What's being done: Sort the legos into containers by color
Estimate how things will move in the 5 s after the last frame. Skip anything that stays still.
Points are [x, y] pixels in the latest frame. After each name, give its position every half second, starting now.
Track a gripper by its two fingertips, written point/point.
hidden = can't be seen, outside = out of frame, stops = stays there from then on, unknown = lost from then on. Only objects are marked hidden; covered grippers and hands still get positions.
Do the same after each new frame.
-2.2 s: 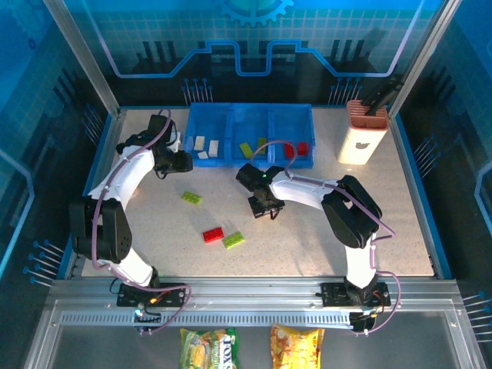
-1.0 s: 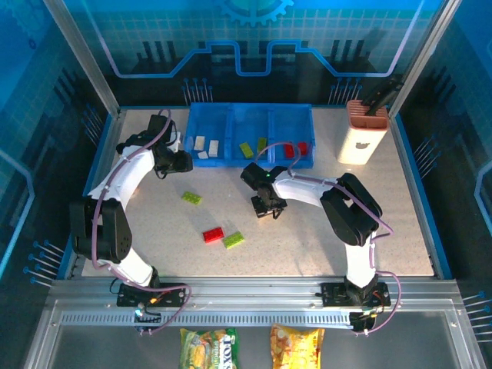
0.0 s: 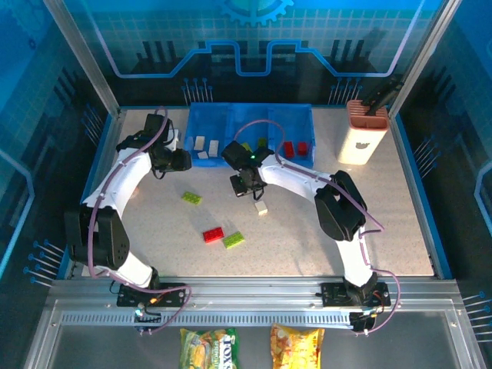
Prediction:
white lego brick: [261, 208] [265, 218] [286, 248] [286, 248] [286, 248] hidden hidden hidden hidden hidden hidden
robot's right gripper: [241, 191]/[250, 188] [257, 211]/[268, 208] [260, 214]/[271, 210] [273, 232]/[285, 228] [280, 249]/[291, 246] [282, 251]/[287, 250] [259, 233]/[264, 232] [227, 201]/[231, 199] [207, 169]/[211, 168] [207, 156]/[211, 155] [203, 154]/[210, 152]

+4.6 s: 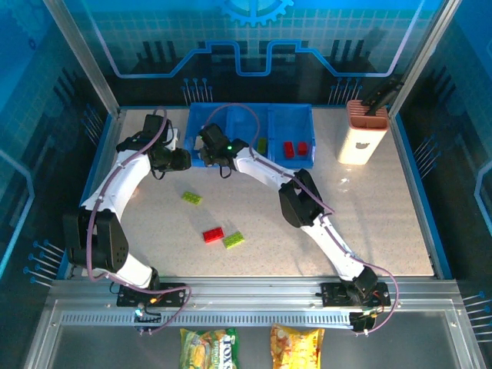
robot's left gripper: [175, 164]/[187, 163] [175, 166]/[187, 164] [175, 167]/[187, 166] [196, 188]/[209, 187] [199, 227]/[219, 223] [204, 237]/[226, 231] [204, 237]/[225, 231] [201, 237]/[224, 232] [201, 239]/[224, 234] [205, 240]/[222, 237] [214, 223]/[231, 220]
robot's right gripper: [207, 156]/[211, 155] [204, 153]/[211, 151] [219, 157]/[227, 154] [243, 182]/[251, 179] [260, 203]/[269, 201] [263, 206]/[272, 204] [265, 209]/[274, 207] [265, 208]/[274, 206] [265, 208]/[274, 206] [266, 208]/[275, 206] [273, 203]/[282, 202]

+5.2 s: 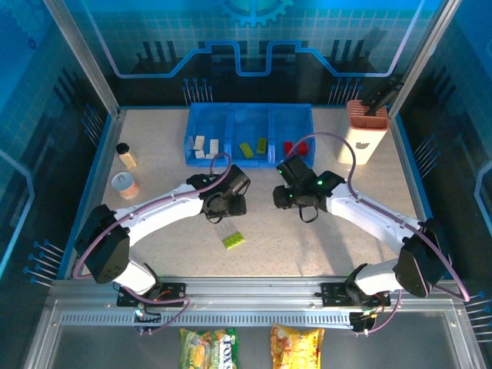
robot's left gripper: [221, 211]/[239, 209] [252, 175]/[270, 176] [284, 149]/[300, 152] [286, 139]/[301, 142] [285, 130]/[300, 132] [285, 131]/[304, 134] [289, 125]/[307, 129] [248, 166]/[266, 169] [196, 186]/[216, 184] [184, 192]/[205, 189] [183, 195]/[205, 192]
robot's right gripper: [279, 199]/[288, 197] [309, 192]/[319, 192] [325, 192]/[334, 193] [325, 193]/[335, 194] [325, 196]/[334, 198] [325, 197]/[334, 199] [321, 197]/[330, 198] [304, 204]/[314, 204] [297, 207]/[306, 207] [294, 204]/[304, 203] [294, 204]/[303, 204]

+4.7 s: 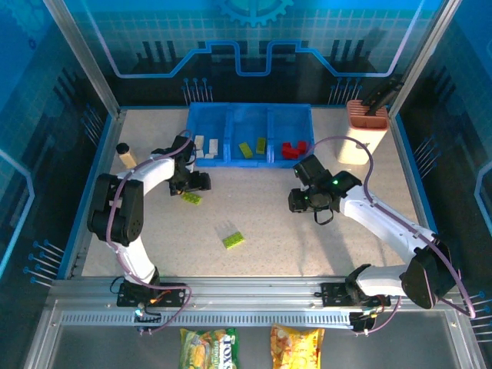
robot's left gripper: [184, 192]/[205, 189] [183, 196]/[204, 193] [185, 200]/[207, 199] [184, 202]/[206, 201] [185, 204]/[202, 203] [189, 200]/[206, 199] [218, 169]/[236, 169] [240, 146]/[257, 146] [248, 131]/[264, 133] [246, 128]/[261, 128] [244, 132]/[261, 133]
robot's right gripper: [294, 204]/[303, 204] [294, 204]/[303, 204] [294, 205]/[303, 204] [294, 205]/[303, 204] [294, 204]/[304, 204] [294, 204]/[304, 204] [296, 203]/[305, 202] [298, 203]/[307, 202] [303, 206]/[312, 206] stops

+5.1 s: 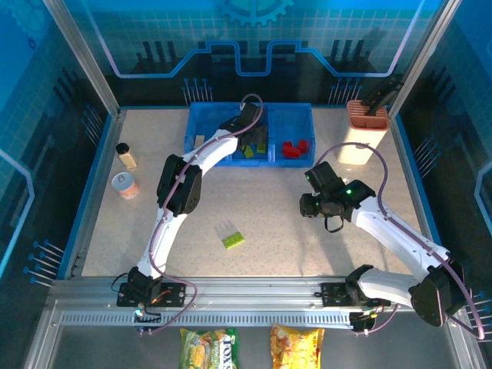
green lego brick: [233, 240] [233, 240] [233, 240] [233, 240] [234, 241] [235, 243] [236, 222] [239, 186] [248, 151] [246, 155] [245, 157]
robot's left gripper: [243, 133]/[261, 134] [242, 132]/[260, 134] [224, 154]/[244, 155] [175, 171]/[194, 168] [168, 176]/[188, 173] [168, 177]/[188, 174] [168, 177]/[188, 174] [167, 176]/[186, 173] [167, 176]/[186, 173] [167, 177]/[187, 173] [161, 180]/[187, 175]
robot's right gripper: [305, 207]/[315, 207] [298, 208]/[308, 207] [257, 227]/[261, 216] [240, 242]/[236, 230] [235, 250]/[229, 237] [236, 249]/[231, 238] [235, 242]/[232, 234] [236, 186]/[237, 179] [245, 154]/[248, 149] [243, 152]/[250, 143] [250, 150]/[261, 135]

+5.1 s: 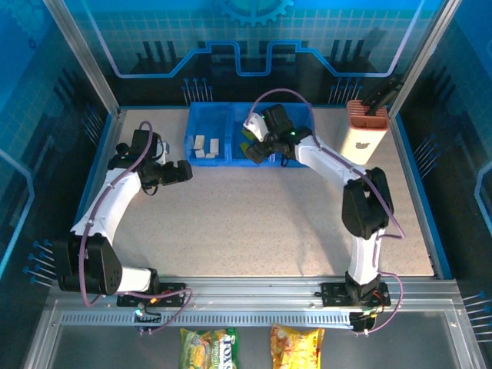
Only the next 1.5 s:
robot's left gripper: [161, 181]/[187, 175] [158, 190]/[183, 180] [149, 183]/[175, 176] [155, 173]/[181, 170]
robot's right gripper: [251, 152]/[268, 133] [287, 174]/[311, 161] [328, 178]/[354, 178] [323, 176]/[349, 175]

